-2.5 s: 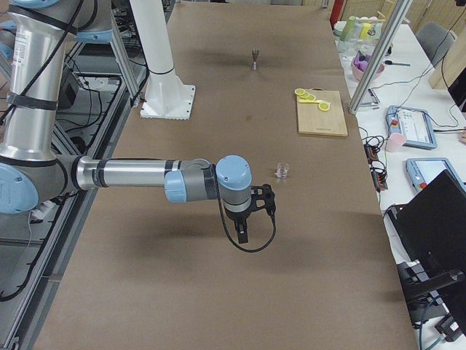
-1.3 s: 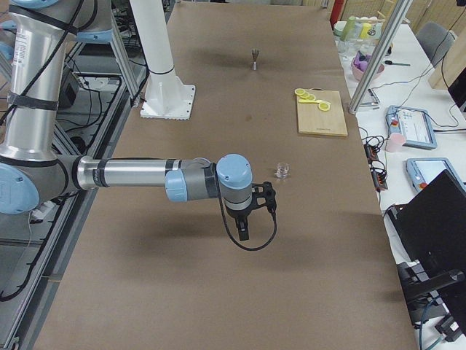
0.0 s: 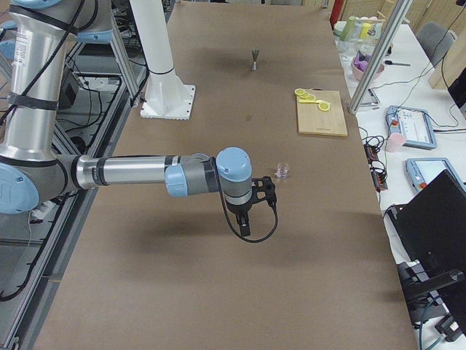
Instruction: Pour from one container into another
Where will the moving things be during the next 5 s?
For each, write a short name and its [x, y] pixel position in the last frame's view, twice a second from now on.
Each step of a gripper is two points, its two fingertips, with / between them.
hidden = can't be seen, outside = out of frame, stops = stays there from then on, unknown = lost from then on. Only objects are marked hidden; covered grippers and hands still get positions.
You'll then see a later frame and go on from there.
robot's left gripper: [262, 1]/[262, 6] [259, 5]/[260, 10] [255, 12]/[257, 18] [254, 23]/[256, 29] [252, 30]/[255, 36] [249, 37]/[251, 43] [247, 41]/[248, 49] [246, 44]/[247, 52] [247, 47]/[248, 55] [246, 50]/[246, 57] [247, 53]/[247, 60]
robot's right gripper: [240, 207]/[245, 232] [236, 202]/[242, 225] [235, 203]/[241, 226] [234, 205]/[239, 228] [235, 204]/[240, 227] [241, 196]/[243, 219] [223, 209]/[226, 230] [209, 208]/[212, 228] [210, 197]/[212, 217] [214, 192]/[216, 211] [223, 186]/[223, 205]

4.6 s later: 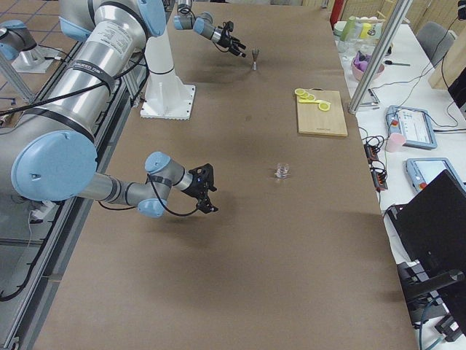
robot's left gripper: [245, 50]/[245, 57] [247, 53]/[247, 61] [247, 55]/[247, 62] [248, 57]/[248, 65] [248, 58]/[248, 65] [250, 57]/[250, 65] [253, 57]/[254, 64] [255, 58]/[256, 66] stops
robot's right gripper: [215, 192]/[217, 210] [224, 185]/[225, 204] [228, 181]/[229, 198] [231, 177]/[232, 193] [239, 170]/[239, 186] [250, 169]/[249, 184] [256, 167]/[255, 181] [264, 168]/[261, 183] [270, 165]/[267, 180] [273, 166]/[270, 180] [280, 161]/[278, 175]

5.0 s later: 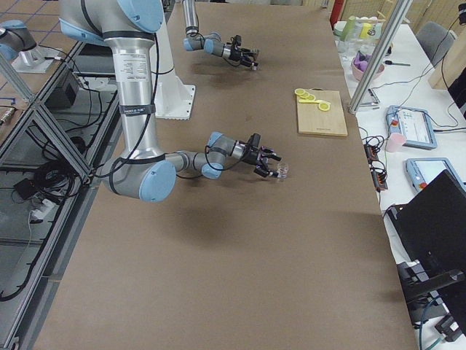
small clear glass cup: [282, 171] [282, 171] [282, 171] [282, 171] [282, 169] [282, 167] [278, 164] [267, 161] [256, 158] [261, 150] [267, 141]
robot's right gripper: [281, 161]/[278, 175] [285, 160]/[282, 175] [287, 161]/[285, 176] [289, 161]/[286, 176] [289, 162]/[287, 175] [289, 166]/[288, 174] [288, 162]/[287, 170] [279, 160]/[279, 168] [263, 158]/[263, 166] [261, 150]/[262, 157] [270, 139]/[273, 144]

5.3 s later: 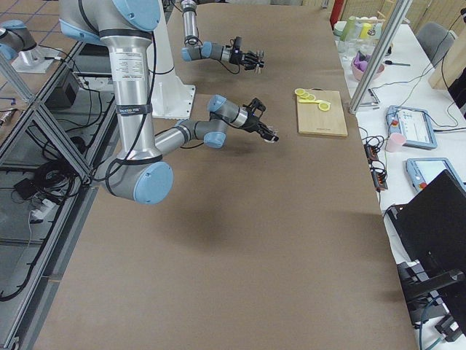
small clear glass cup: [271, 136] [275, 135] [279, 134] [281, 133] [283, 128] [285, 118] [284, 104] [283, 89] [281, 75] [281, 67] [280, 60]
robot's right gripper: [274, 135]/[278, 140] [279, 131]/[283, 135] [283, 134]/[287, 138] [283, 135]/[288, 139] [284, 131]/[290, 133] [286, 122]/[292, 123] [289, 103]/[295, 102] [285, 85]/[291, 83] [282, 77]/[289, 75] [283, 66]/[289, 63] [283, 59]/[289, 56]

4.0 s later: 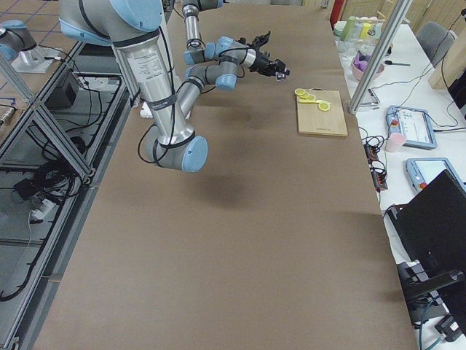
small clear glass cup: [281, 74] [280, 67] [280, 60] [277, 57] [273, 58] [267, 59] [266, 59] [265, 59] [265, 58] [267, 58] [269, 58]
robot's right gripper: [282, 77]/[289, 74] [283, 65]/[289, 62] [282, 59]/[289, 56] [277, 60]/[283, 57] [271, 62]/[278, 59] [267, 62]/[274, 59] [265, 63]/[272, 60] [265, 64]/[272, 60] [265, 62]/[272, 58] stops

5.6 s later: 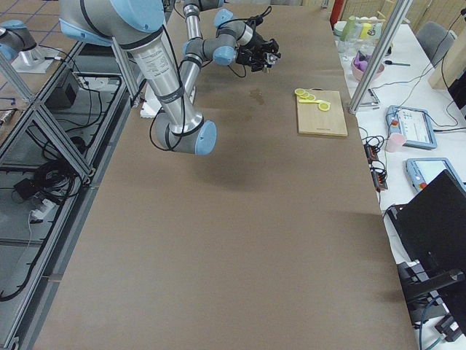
small clear glass cup: [272, 58] [272, 58] [273, 58] [273, 58] [274, 60] [274, 60] [275, 62] [275, 65] [276, 68] [273, 77] [269, 91]
robot's left gripper: [272, 64]/[271, 67] [272, 62]/[271, 65] [272, 61]/[271, 63] [272, 60]/[271, 63] [272, 59]/[271, 62] [272, 58]/[271, 61] [272, 57]/[271, 60] [271, 55]/[270, 57] [269, 52]/[268, 54] [266, 47]/[265, 49] [264, 44]/[263, 46]
robot's right gripper: [272, 61]/[280, 57] [273, 61]/[280, 57] [273, 60]/[281, 57] [273, 61]/[281, 57] [273, 62]/[281, 59] [274, 64]/[282, 61] [275, 63]/[283, 59] [275, 68]/[283, 64] [276, 71]/[284, 68] [278, 81]/[286, 78] [276, 92]/[283, 92]

